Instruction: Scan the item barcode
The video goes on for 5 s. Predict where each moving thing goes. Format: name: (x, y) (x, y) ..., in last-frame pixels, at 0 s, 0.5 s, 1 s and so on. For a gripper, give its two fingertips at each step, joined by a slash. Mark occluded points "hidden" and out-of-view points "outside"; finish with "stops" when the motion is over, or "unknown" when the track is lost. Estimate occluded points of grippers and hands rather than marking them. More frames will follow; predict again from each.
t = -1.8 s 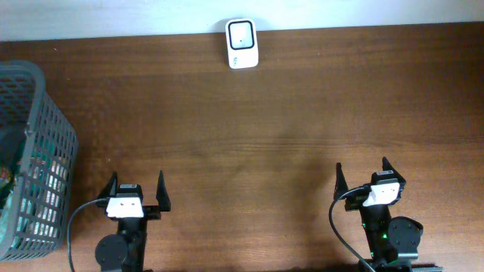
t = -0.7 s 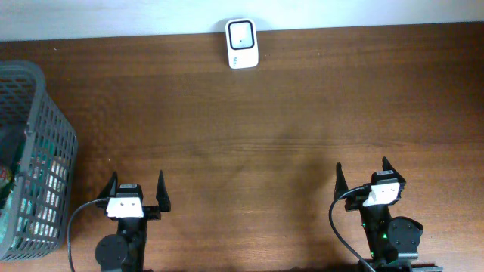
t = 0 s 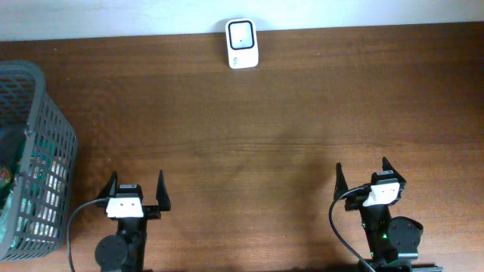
robot's left gripper: (117, 175)/(159, 174) (118, 176)/(160, 174) (116, 176)/(158, 174) (101, 153)/(147, 151) (110, 94)/(154, 96) (135, 106)/(169, 104) outside/(3, 94) outside (2, 220)/(23, 190) (12, 206)/(12, 206) outside

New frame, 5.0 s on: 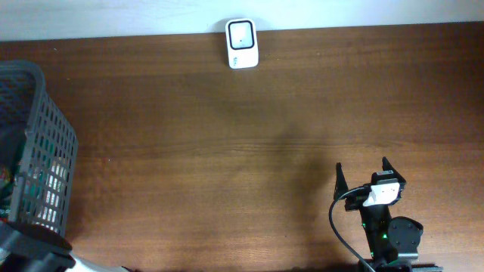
jar with green lid: (3, 176) (3, 176) (3, 176) (3, 176) (3, 176) hidden hidden hidden (3, 176) (3, 176) (7, 164)
robot's left gripper: outside (56, 54)/(56, 54) (210, 89)/(210, 89) (250, 109)/(263, 110) (165, 40)/(201, 35) outside outside outside outside outside outside

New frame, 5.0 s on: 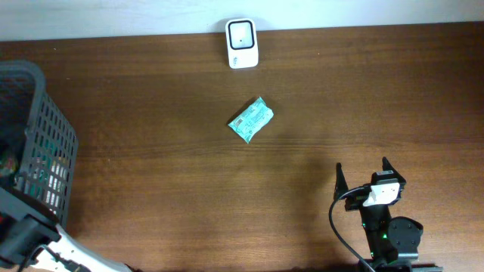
jar with green lid: (7, 164) hidden (175, 66) (215, 107) (219, 119) stops
robot's left gripper: outside outside (149, 56)/(173, 51) (204, 96)/(224, 96) (211, 110)/(231, 111) (204, 109)/(232, 111) (84, 64)/(126, 52) outside outside/(31, 158) (3, 185)/(43, 169) (10, 190)/(44, 179)

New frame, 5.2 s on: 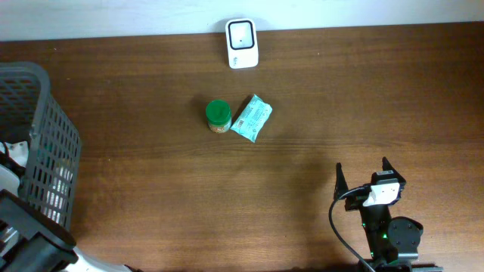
green 3M gloves pack: (26, 178) (21, 174) (2, 147) hidden (74, 45) (174, 157) (180, 166) stops
robot's left gripper: (25, 187)/(38, 183) (19, 178)/(19, 178) outside outside (103, 74)/(103, 74) (180, 124)/(180, 124) (168, 113)/(204, 104) outside/(11, 65) outside (5, 184)/(33, 159) (23, 187)/(49, 177)

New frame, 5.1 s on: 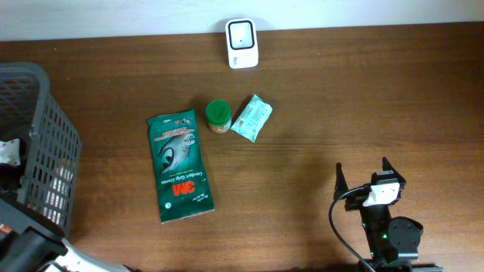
white tube with gold cap: (56, 199) (56, 199) (56, 199) (56, 199) (51, 197) (37, 177) (15, 140) (45, 99) (139, 75) (222, 115) (288, 147)
robot's left gripper: (22, 188)/(49, 178) (29, 187)/(52, 178) (29, 176)/(50, 170) (40, 183)/(61, 178) (50, 182)/(57, 180) (38, 171)/(41, 170) (4, 111)/(7, 109) outside (169, 34)/(172, 34) (282, 99)/(284, 99) (292, 128)/(297, 129)

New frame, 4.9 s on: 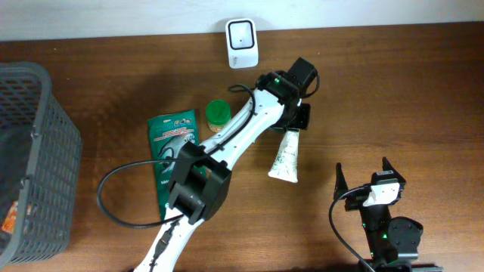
small orange packet: (15, 218) (15, 218) (15, 218) hidden hidden (15, 218) (15, 218) (13, 214) (2, 198) hidden hidden
robot's left gripper: (295, 126)/(298, 126) (280, 122)/(303, 124) (166, 50)/(210, 44) (22, 105)/(61, 75) outside/(3, 132) outside/(15, 184) (12, 221)/(26, 197) (20, 213)/(21, 212) outside (85, 94)/(85, 94) (201, 125)/(201, 125)

